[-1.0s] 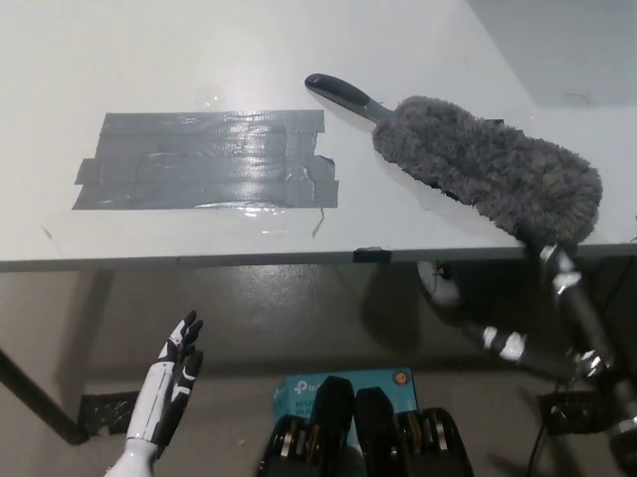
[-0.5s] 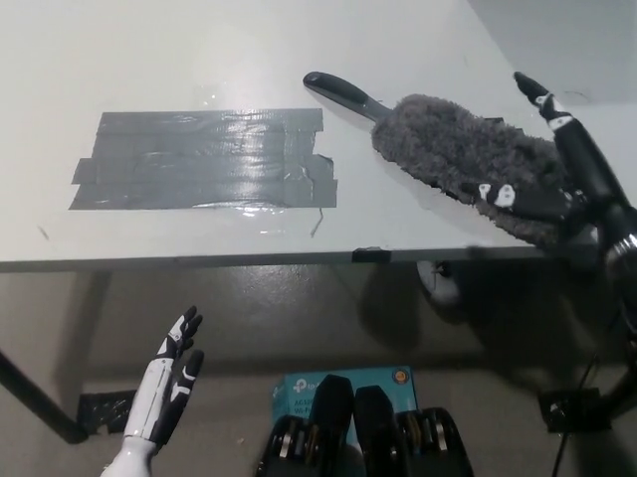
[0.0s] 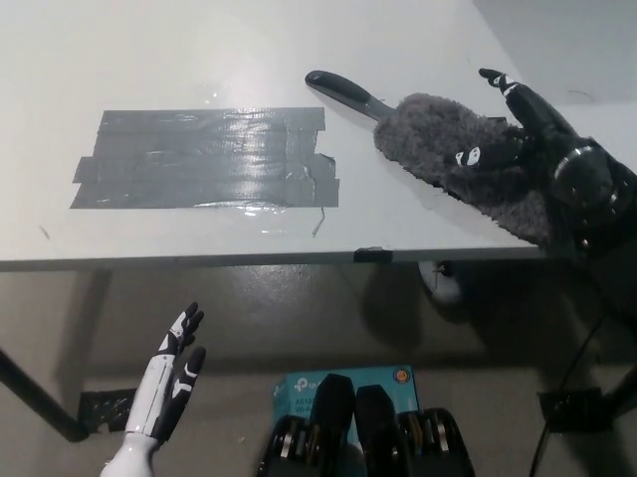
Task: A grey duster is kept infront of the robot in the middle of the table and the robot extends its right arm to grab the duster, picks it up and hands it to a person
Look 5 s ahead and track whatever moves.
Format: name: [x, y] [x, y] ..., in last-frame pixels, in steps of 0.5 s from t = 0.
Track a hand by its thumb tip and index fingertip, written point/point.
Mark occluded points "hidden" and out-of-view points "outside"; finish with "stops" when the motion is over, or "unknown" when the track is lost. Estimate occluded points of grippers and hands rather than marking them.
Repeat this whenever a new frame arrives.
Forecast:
grey fluffy duster: [473, 159] [473, 159] [460, 163] [457, 165] [459, 161] [461, 145] [464, 138] [471, 149] [461, 148] [439, 167] [413, 187]
left robot hand: [201, 348]/[195, 303] [202, 346]/[196, 301] [206, 343]/[195, 296] [208, 337]/[195, 290] [207, 334]/[195, 287] [204, 326]/[194, 279] [202, 318]/[195, 270] stops
right robot hand: [445, 163]/[480, 72] [451, 177]/[479, 93] [427, 202]/[459, 125] [428, 209]/[459, 134] [438, 204]/[464, 131] [459, 185]/[472, 127] [469, 179]/[477, 125] [454, 162]/[482, 120] [438, 140]/[476, 116] [425, 154]/[461, 139] [405, 167]/[437, 158]

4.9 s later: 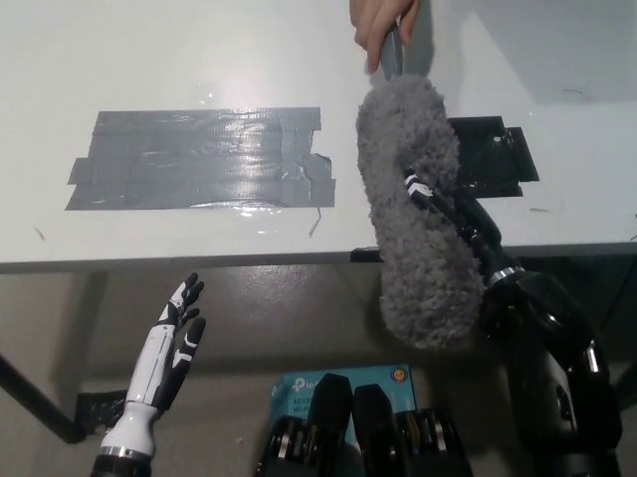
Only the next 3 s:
grey fluffy duster: [416, 191] [402, 173] [382, 4] hidden hidden hidden hidden
left robot hand: [201, 318]/[195, 273] [203, 318]/[195, 272] [201, 302]/[196, 255] [199, 313]/[194, 267] [199, 349]/[194, 306] [199, 360]/[195, 318] [197, 362]/[192, 320]
right robot hand: [407, 172]/[440, 162] [395, 148]/[423, 142] [383, 163]/[367, 102] [421, 276]/[445, 203] [432, 364]/[458, 287] [418, 379]/[453, 293] [416, 383]/[454, 293]
human hand: [405, 43]/[371, 71] [401, 23]/[368, 46] outside outside outside outside outside

